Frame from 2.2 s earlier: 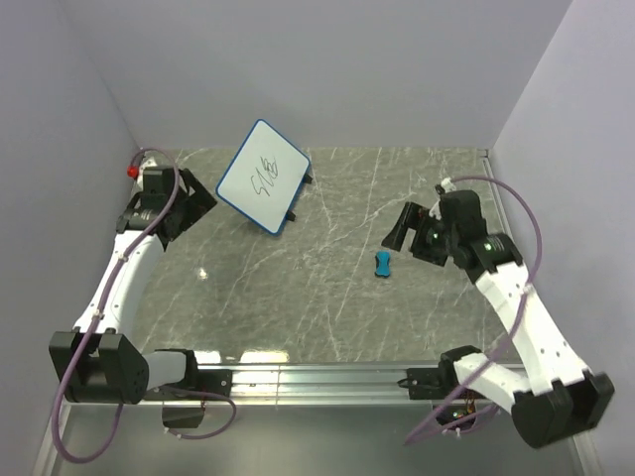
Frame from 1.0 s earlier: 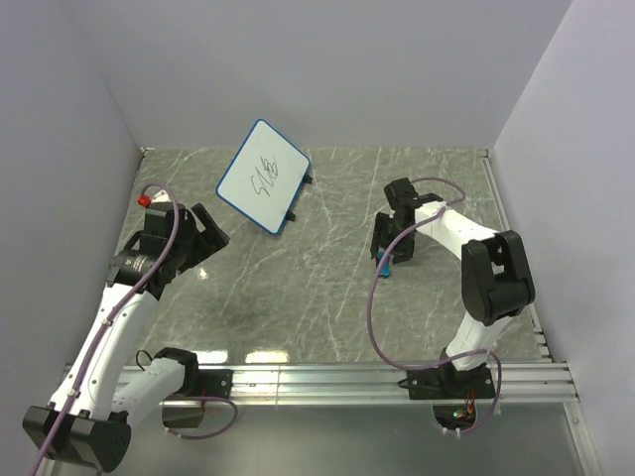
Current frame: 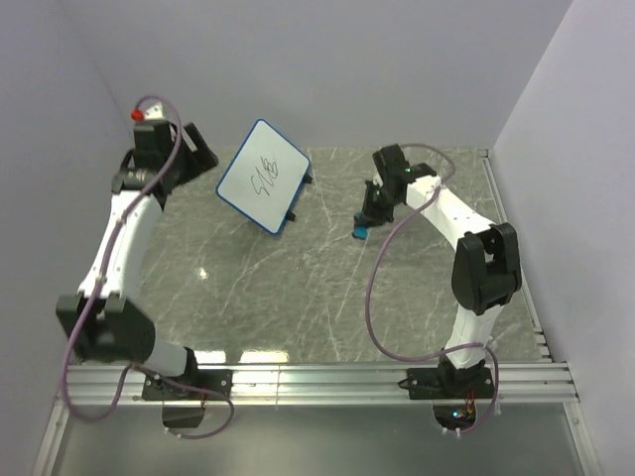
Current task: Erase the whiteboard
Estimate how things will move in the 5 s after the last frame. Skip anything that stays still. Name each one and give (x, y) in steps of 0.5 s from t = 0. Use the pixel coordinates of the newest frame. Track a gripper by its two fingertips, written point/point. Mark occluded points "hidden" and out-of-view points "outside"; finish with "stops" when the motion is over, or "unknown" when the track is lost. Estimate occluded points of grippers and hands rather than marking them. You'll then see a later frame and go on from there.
blue-framed whiteboard: (265, 178) (264, 178) (266, 177) (292, 194) (312, 207) stops
blue bone-shaped eraser: (360, 226) (314, 173) (308, 180) (308, 184) (305, 193) (304, 212) (314, 224) (301, 227) (285, 226) (306, 228) (316, 213)
robot's left gripper: (188, 173)/(215, 157) (226, 156)/(242, 146) (253, 149)/(253, 149) (274, 164)/(275, 164) (304, 180)/(305, 180) (305, 180)/(305, 180) (305, 180)/(305, 180) (305, 180)/(305, 180) (303, 182)/(303, 182) stops
robot's right gripper: (360, 227)/(362, 228) (309, 167)/(312, 169) (305, 181)/(309, 184) (304, 186)/(308, 189) (305, 186)/(310, 188) (298, 209)/(303, 210) (318, 231)/(323, 233) (294, 224)/(299, 225) (275, 223)/(279, 225) (310, 236)/(314, 238) (303, 191)/(307, 193)

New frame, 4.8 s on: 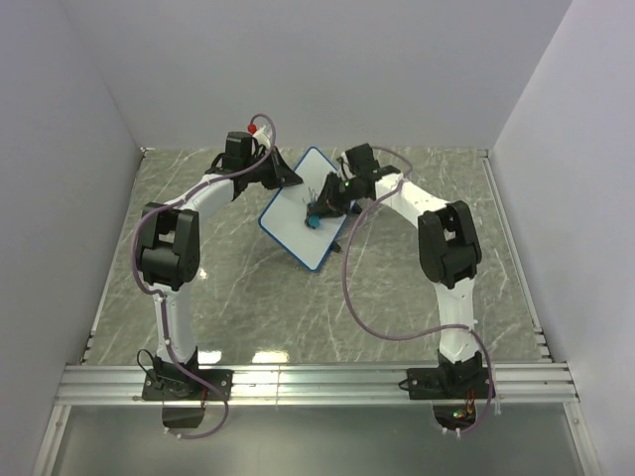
blue bone-shaped eraser: (314, 216) (320, 207) (326, 199) (324, 191) (324, 213) (304, 200) (315, 210) (352, 214) (368, 231) (381, 258) (385, 265)
robot's left gripper: (300, 182)/(301, 182) (299, 183)/(299, 183) (299, 184)/(300, 184) (299, 185)/(300, 185) (299, 185)/(299, 185) (298, 185)/(298, 185) (298, 186)/(298, 186) (293, 194)/(299, 191) (279, 205)/(302, 196) (241, 185)/(267, 173) (211, 220)/(241, 208)
robot's right gripper: (310, 215)/(314, 217) (304, 193)/(308, 196) (336, 219)/(341, 222) (310, 166)/(314, 170) (324, 217)/(328, 220) (296, 196)/(301, 199) (314, 215)/(319, 218) (350, 203)/(355, 206) (367, 228)/(373, 231) (370, 253)/(389, 260) (364, 250)/(390, 261)

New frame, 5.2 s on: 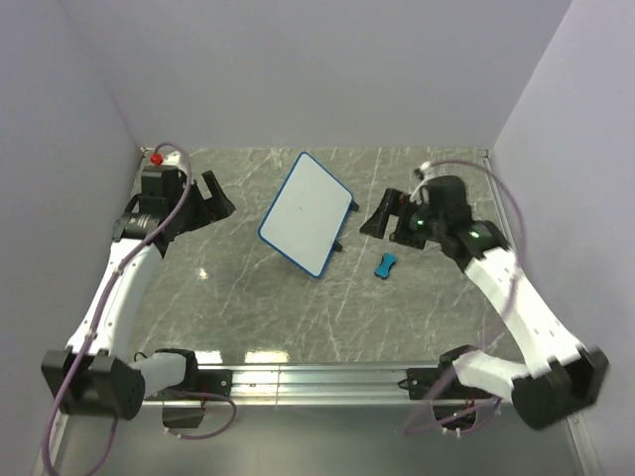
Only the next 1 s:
robot's left gripper: (201, 218)/(232, 205) (171, 230)/(206, 216) (166, 241)/(200, 227)
robot's right gripper: (363, 229)/(390, 237) (393, 236)/(417, 244) (402, 251)/(424, 256)

